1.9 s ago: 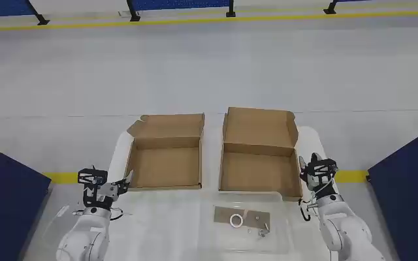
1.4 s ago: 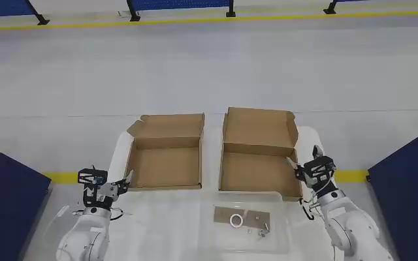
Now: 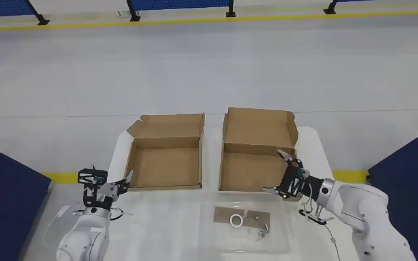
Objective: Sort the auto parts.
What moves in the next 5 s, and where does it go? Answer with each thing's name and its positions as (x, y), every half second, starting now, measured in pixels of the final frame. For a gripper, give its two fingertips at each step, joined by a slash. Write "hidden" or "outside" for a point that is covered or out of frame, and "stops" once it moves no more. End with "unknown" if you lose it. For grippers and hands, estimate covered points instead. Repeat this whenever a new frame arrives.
robot's right gripper: (260, 190)/(278, 149) (251, 203)/(260, 159) (254, 203)/(260, 160) (255, 206)/(255, 164) (257, 213)/(251, 171) (257, 214)/(249, 172) (261, 221)/(248, 180) (261, 223)/(247, 181) (264, 234)/(254, 189) (267, 240)/(258, 195) (267, 249)/(260, 204)

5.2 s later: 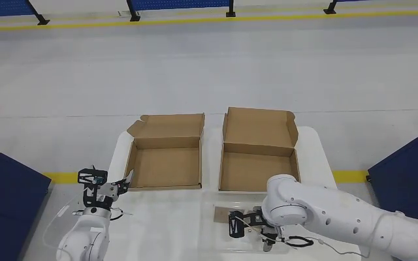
robot's right gripper: (266, 253)/(261, 208) (263, 252)/(259, 208) (262, 250)/(259, 207) (262, 250)/(260, 208) (259, 246)/(259, 208) (258, 233)/(259, 215) (258, 228)/(259, 215) (258, 227)/(259, 216) (258, 223)/(258, 219) stops

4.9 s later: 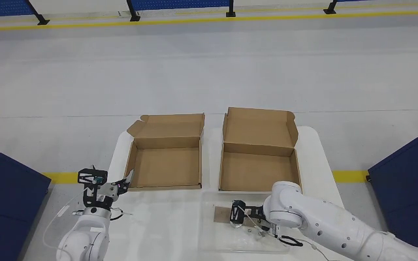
small silver metal nut: hidden (257, 217) (257, 219) (256, 218) (255, 218) (254, 212) (256, 203) (256, 203) (283, 192) (310, 183) (335, 171)
robot's right gripper: (260, 221)/(260, 220) (257, 217)/(257, 216) (260, 220)/(260, 220) (258, 218)/(258, 217) (260, 220)/(260, 219) (257, 210)/(257, 210) (261, 205)/(260, 204) (260, 204)/(260, 204) (288, 196)/(286, 196) (315, 188)/(312, 188) (353, 175)/(350, 175)

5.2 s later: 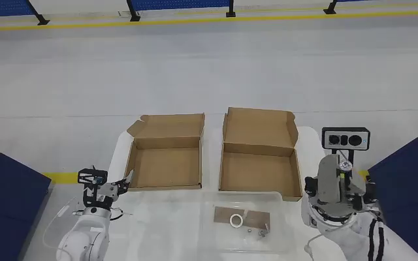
small silver metal nut: (346, 166) (334, 168) (316, 173) (295, 181) (300, 182) (289, 179) (278, 177) (269, 181) (266, 183) (266, 178) (264, 171)
robot's right gripper: (348, 173)/(345, 173) (297, 184)/(295, 183) (344, 173)/(341, 172) (294, 187)/(291, 187) (308, 188)/(305, 188) (299, 186)/(297, 186) (286, 185)/(285, 184) (275, 185)/(275, 184) (266, 188)/(267, 187) (272, 180)/(273, 180) (263, 174)/(264, 173)

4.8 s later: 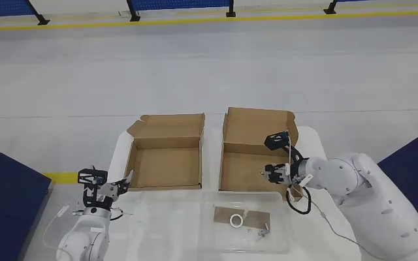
robot's right gripper: (264, 174)/(264, 174) (264, 173)/(264, 172) (266, 163)/(267, 163) (259, 163)/(259, 163) (259, 163)/(259, 163) (265, 160)/(266, 160) (266, 165)/(266, 165) (266, 165)/(267, 165) (266, 166)/(267, 166) (259, 165)/(273, 165) (250, 161)/(282, 162)

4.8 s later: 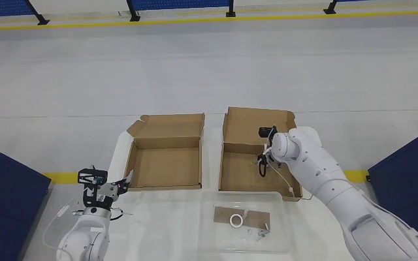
robot's right gripper: (252, 161)/(280, 162) (247, 156)/(278, 156) (244, 160)/(271, 150) (246, 175)/(265, 147) (245, 190)/(260, 157) (250, 214)/(257, 175) (252, 223)/(255, 181) (264, 243)/(258, 198) (264, 248)/(255, 204) (264, 249)/(254, 206) (265, 250)/(256, 209)

